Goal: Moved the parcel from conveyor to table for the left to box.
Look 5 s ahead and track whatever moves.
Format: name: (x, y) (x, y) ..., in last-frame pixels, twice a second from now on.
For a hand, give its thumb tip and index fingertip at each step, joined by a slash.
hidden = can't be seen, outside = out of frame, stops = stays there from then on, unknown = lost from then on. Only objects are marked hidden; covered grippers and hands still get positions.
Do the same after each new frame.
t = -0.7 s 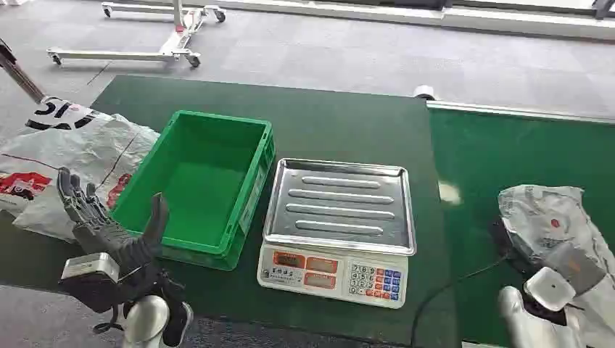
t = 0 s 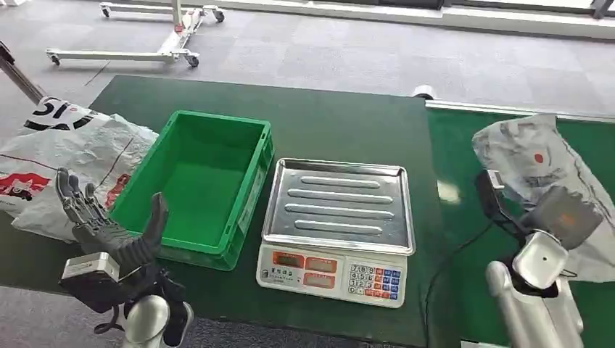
grey plastic mailer parcel: (551, 192) (394, 191) (297, 190) (294, 191) (295, 197) (293, 208) (300, 241) (310, 281) (315, 281) (318, 282) (320, 284)
left robot hand: (159, 195)/(62, 171) (157, 195)/(60, 173) (155, 194)/(59, 174) (154, 194)/(56, 176) (152, 195)/(52, 178) (151, 195)/(52, 178) (151, 195)/(52, 178) (163, 196)/(68, 174) (235, 232)/(180, 186) (317, 287)/(317, 215) (318, 290)/(320, 218)
right robot hand: (532, 208)/(549, 190) (403, 194)/(413, 172) (321, 185)/(328, 161) (313, 184)/(319, 158) (305, 184)/(312, 145) (302, 180)/(315, 129) (313, 164)/(337, 119) (342, 148)/(375, 106) (365, 136)/(404, 97) stops

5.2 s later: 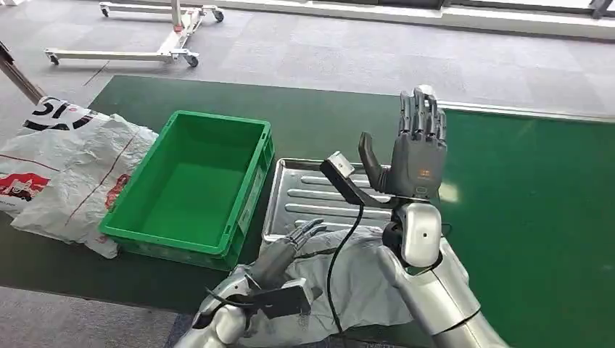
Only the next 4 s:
grey plastic mailer parcel: (320, 285) (320, 292) (315, 296) (252, 249) (211, 202) (218, 174) (222, 169) (218, 176) (214, 185)
left robot hand: (318, 291)/(322, 221) (313, 272)/(317, 245) (304, 263)/(309, 250) (222, 233)/(214, 219) (168, 194)/(154, 181) (182, 150)/(170, 137) (195, 133)/(175, 119) (112, 133)/(98, 142) (2, 133)/(2, 175)
right robot hand: (366, 135)/(405, 94) (353, 139)/(389, 97) (356, 145)/(391, 104) (355, 147)/(390, 106) (352, 148)/(387, 107) (346, 148)/(381, 108) (342, 150)/(376, 110) (344, 155)/(378, 117) (349, 162)/(383, 124)

